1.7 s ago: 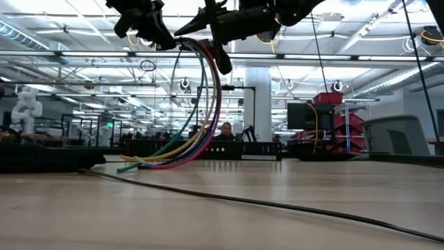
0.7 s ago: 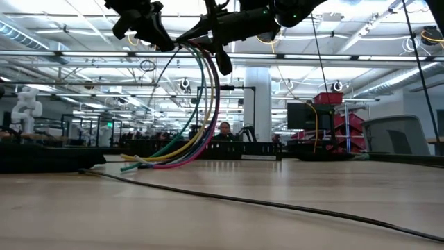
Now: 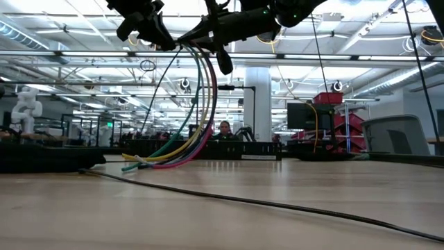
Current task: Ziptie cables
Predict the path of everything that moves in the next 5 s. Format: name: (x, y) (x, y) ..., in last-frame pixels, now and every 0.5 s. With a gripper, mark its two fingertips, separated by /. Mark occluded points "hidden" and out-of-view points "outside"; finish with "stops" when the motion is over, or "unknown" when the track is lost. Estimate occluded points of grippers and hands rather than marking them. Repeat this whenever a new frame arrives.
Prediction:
multicolored cable bundle: (192, 115) (190, 114) (188, 114) (177, 110) (163, 104) (184, 104) (191, 104) (193, 102) (198, 103) (203, 105) (206, 110)
black zip tie: (157, 86) (152, 86) (148, 85) (148, 79) (153, 68) (154, 76) (146, 90) (152, 85) (159, 83) (163, 83) (162, 86)
robot's left gripper: (172, 48)/(171, 49) (170, 46)/(169, 47) (165, 41)/(165, 42) (161, 45)/(161, 46) (160, 45)/(160, 46) (160, 46)/(160, 47) (159, 49)/(158, 50) (170, 41)/(170, 42) (178, 42)/(177, 43) (181, 39)/(180, 39) (186, 49)/(184, 50)
robot's right gripper: (178, 40)/(179, 42) (176, 39)/(177, 40) (175, 36)/(175, 38) (174, 36)/(176, 44) (171, 28)/(176, 44) (178, 46)/(186, 65) (181, 32)/(192, 55) (192, 25)/(202, 46) (186, 24)/(197, 46) (188, 31)/(194, 45) (189, 32)/(194, 45)

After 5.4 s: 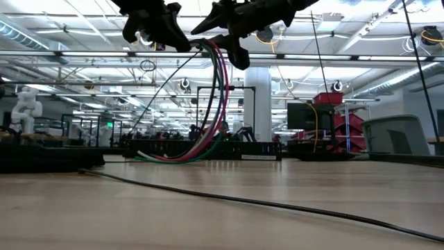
multicolored cable bundle: (210, 112) (210, 111) (213, 109) (216, 110) (218, 111) (217, 112) (205, 108) (195, 104) (193, 103) (203, 104) (222, 100)
black zip tie: (160, 89) (170, 84) (175, 74) (174, 65) (166, 76) (163, 67) (142, 57) (149, 54) (156, 56) (155, 77) (183, 78)
robot's left gripper: (187, 48)/(186, 49) (191, 46)/(189, 47) (197, 43)/(196, 45) (198, 40)/(197, 41) (198, 40)/(196, 42) (194, 46)/(192, 47) (190, 35)/(189, 37) (190, 36)/(189, 38) (190, 35)/(189, 37) (177, 40)/(176, 42) (160, 48)/(159, 49)
robot's right gripper: (191, 33)/(195, 45) (193, 31)/(196, 43) (195, 30)/(198, 43) (193, 28)/(196, 40) (196, 34)/(198, 41) (199, 40)/(201, 46) (199, 37)/(201, 43) (198, 36)/(200, 41) (188, 22)/(192, 37) (192, 10)/(196, 31) (244, 45)/(252, 56)

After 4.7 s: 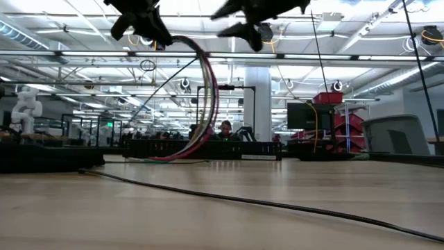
multicolored cable bundle: (203, 105) (235, 97) (298, 75) (400, 49) (323, 148) (283, 159) (276, 160) stops
black zip tie: (160, 87) (198, 71) (226, 59) hidden (234, 156) (265, 169) (258, 166) stops
robot's left gripper: (170, 42)/(169, 43) (175, 34)/(174, 35) (240, 22)/(240, 23) outside (212, 126)/(212, 125) (173, 143)/(172, 143) (169, 133)/(162, 133) (145, 100)/(138, 102) (144, 123)/(135, 126) (142, 147)/(134, 149) (141, 157)/(140, 157)
robot's right gripper: (208, 16)/(213, 33) (268, 62)/(276, 70) (324, 16)/(336, 21) (335, 17)/(347, 23) (315, 26)/(326, 31) (312, 25)/(323, 30) (311, 25)/(322, 31) (310, 25)/(321, 30) (309, 24)/(320, 30) (305, 20)/(316, 27) (304, 19)/(315, 27)

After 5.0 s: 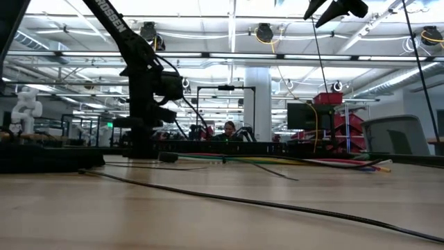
multicolored cable bundle: (276, 160) (276, 160) (276, 160) (276, 160) (276, 160) (276, 160) (276, 160) (276, 160) (268, 159) (262, 158) hidden
black slotted cable tray: (205, 150) (219, 101) (216, 59) (157, 70) (127, 116) (106, 163) (162, 165) (196, 155) (204, 153) (206, 153) (199, 154)
black zip tie: (262, 203) (262, 203) (262, 203) (262, 203) (262, 203) (262, 203) (252, 187) hidden hidden hidden hidden
robot's left gripper: (141, 157)/(140, 157) (153, 124)/(153, 124) (124, 87)/(124, 87) (1, 76)/(1, 76) outside outside outside (62, 181)/(62, 181) (114, 172)/(114, 172) (84, 172)/(84, 172) (54, 172)/(54, 172)
robot's right gripper: (304, 19)/(315, 27) (307, 12)/(318, 20) (327, 11)/(338, 18) (327, 13)/(338, 19) (327, 13)/(338, 19) (325, 11)/(336, 17) (324, 10)/(335, 16) (323, 8)/(334, 15) stops

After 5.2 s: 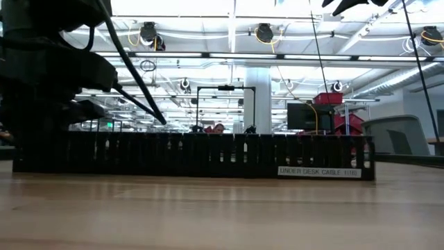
robot's left gripper: (42, 173)/(42, 173) (43, 172)/(32, 173) (61, 149)/(30, 144) (46, 111)/outside (166, 99)/(154, 103) (180, 143)/(173, 147) (202, 139)/(199, 141) (194, 150)/(193, 151) (193, 154)/(192, 156) (191, 159)/(190, 159) (191, 148)/(191, 148)
robot's right gripper: (321, 7)/(332, 15) (321, 7)/(332, 15) (321, 7)/(332, 15) (321, 7)/(332, 15) (323, 9)/(332, 17) (319, 14)/(330, 22) (316, 19)/(327, 26) (317, 20)/(327, 26) (316, 19)/(326, 26) (316, 19)/(326, 26) (331, 31)/(341, 36)

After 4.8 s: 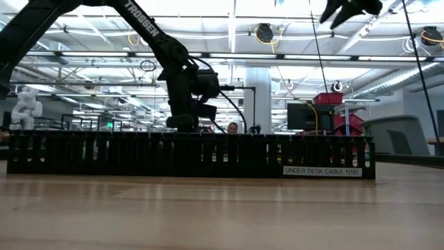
robot's left gripper: (189, 156)/(188, 157) (189, 145)/(189, 145) (188, 145)/(188, 145) (187, 140)/(187, 140) (186, 138)/(186, 139) (183, 138)/(182, 139) (182, 138)/(182, 138) (180, 137)/(179, 138) (179, 137)/(179, 138) (179, 136)/(178, 137) (182, 130)/(182, 131)
robot's right gripper: (319, 22)/(329, 28) (332, 32)/(342, 36) (353, 69)/(364, 72) (308, 115)/(321, 120) (292, 151)/(304, 151) (296, 170)/(306, 167) (309, 174)/(315, 171) (317, 174)/(320, 172) (328, 179)/(331, 176) stops

